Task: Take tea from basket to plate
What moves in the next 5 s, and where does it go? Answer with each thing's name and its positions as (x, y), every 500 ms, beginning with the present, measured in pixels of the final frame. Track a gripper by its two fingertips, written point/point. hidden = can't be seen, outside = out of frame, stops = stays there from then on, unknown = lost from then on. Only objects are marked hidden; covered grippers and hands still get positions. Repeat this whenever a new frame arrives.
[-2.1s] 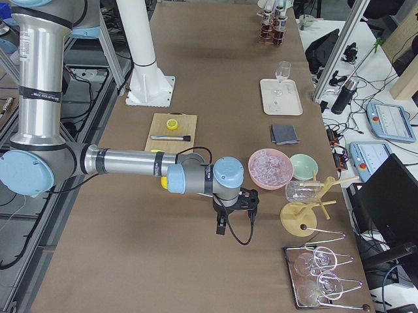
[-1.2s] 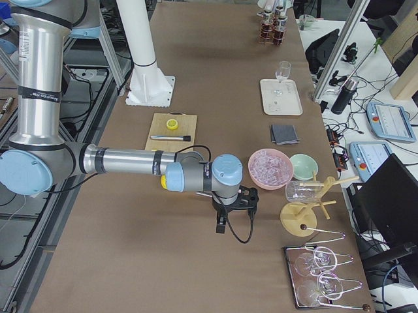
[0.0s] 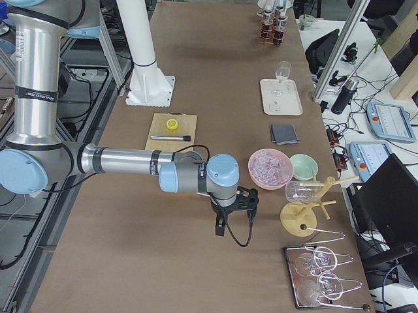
copper wire basket: (272, 28) (272, 28) (272, 28) (272, 28) (272, 28) (272, 28) (272, 29) (269, 30) (267, 32) (253, 45) (235, 60)
tea bottle: (266, 23) (266, 23) (266, 23) (266, 23) (266, 23) (266, 23) (266, 24) (263, 25) (261, 27) (246, 39) (229, 54)
tea bottle: (278, 19) (278, 19) (278, 19) (278, 19) (278, 19) (278, 19) (278, 19) (275, 21) (273, 22) (260, 35) (244, 50)
robot's left gripper: outside outside outside outside outside outside outside outside outside (257, 9)/(260, 7) (238, 26)/(242, 24)
robot's right gripper: (226, 206)/(222, 230) (232, 195)/(231, 218) (236, 171)/(243, 191) (243, 133)/(257, 146) (245, 106)/(262, 116) (242, 98)/(259, 105) (232, 92)/(250, 95) (226, 80)/(243, 81) (225, 79)/(242, 81) (224, 77)/(241, 80) (221, 79)/(238, 81)

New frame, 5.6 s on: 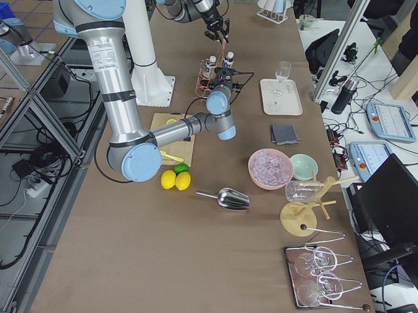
copper wire basket: (214, 78) (223, 83) stops
tea bottle: (208, 73) (216, 78) (217, 78) (217, 78) (217, 78) (215, 77) stops
tea bottle: (225, 69) (234, 72) (234, 72) (234, 71) (233, 70) (231, 70) stops
robot's right gripper: (220, 81)/(237, 83) (220, 80)/(237, 82) (217, 80)/(234, 82) (217, 78)/(234, 80) (217, 77)/(233, 79) (222, 76)/(238, 78) (227, 74)/(243, 76) (227, 71)/(243, 74) (228, 71)/(240, 73) (230, 71)/(236, 72) (234, 61)/(240, 62)

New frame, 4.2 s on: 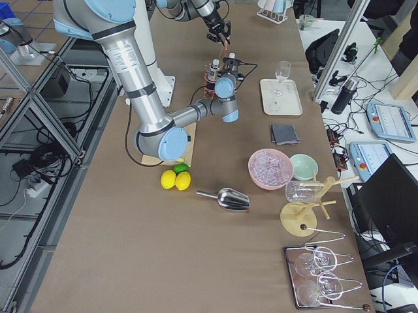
copper wire basket: (221, 82) (221, 82) (221, 82) (221, 82) (223, 73) (226, 65) (245, 55) (260, 44) (272, 33) (280, 25) (276, 25)
tea bottle: hidden hidden hidden (260, 47) (276, 60) (292, 73) (289, 84) (284, 89) (282, 90) stops
tea bottle: (213, 77) (213, 77) (213, 77) (213, 77) (216, 70) (220, 62) (239, 51) (254, 39) (267, 27) (275, 19) (272, 20)
tea bottle: (229, 70) (229, 70) (229, 70) (229, 70) (233, 64) (237, 57) (255, 48) (269, 37) (279, 25) (286, 17) (281, 18)
robot's left gripper: (229, 46)/(232, 44) (229, 46)/(232, 44) (229, 46)/(232, 44) (228, 46)/(232, 44) (230, 43)/(234, 40) (234, 30)/(237, 28) (255, 17)/(259, 15) (284, 2)/(288, 0) outside outside outside
robot's right gripper: (229, 71)/(238, 73) (231, 68)/(237, 69) (238, 50)/(244, 52) (261, 33)/(267, 35) (297, 41)/(304, 43) (302, 54)/(307, 56) (292, 68)/(297, 70) (287, 73)/(292, 75) (284, 74)/(289, 77) (284, 74)/(290, 77) (283, 69)/(297, 76)

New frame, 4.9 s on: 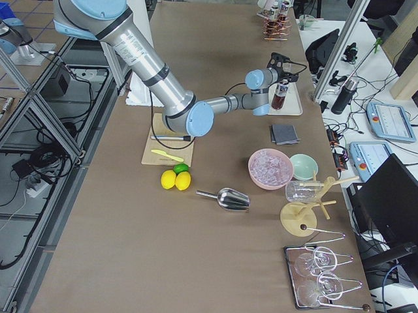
robot's left gripper: outside outside outside outside outside/(235, 1) outside/(219, 3) outside/(215, 4) outside/(216, 2) outside/(217, 0) outside outside
robot's right gripper: (282, 71)/(296, 77) (280, 62)/(296, 69) (266, 69)/(279, 81) (242, 94)/(249, 111) (236, 134)/(235, 152) (228, 179)/(226, 199) (207, 206)/(204, 228) (201, 212)/(198, 235) (202, 214)/(198, 238) (200, 217)/(198, 240) (200, 218)/(197, 242)

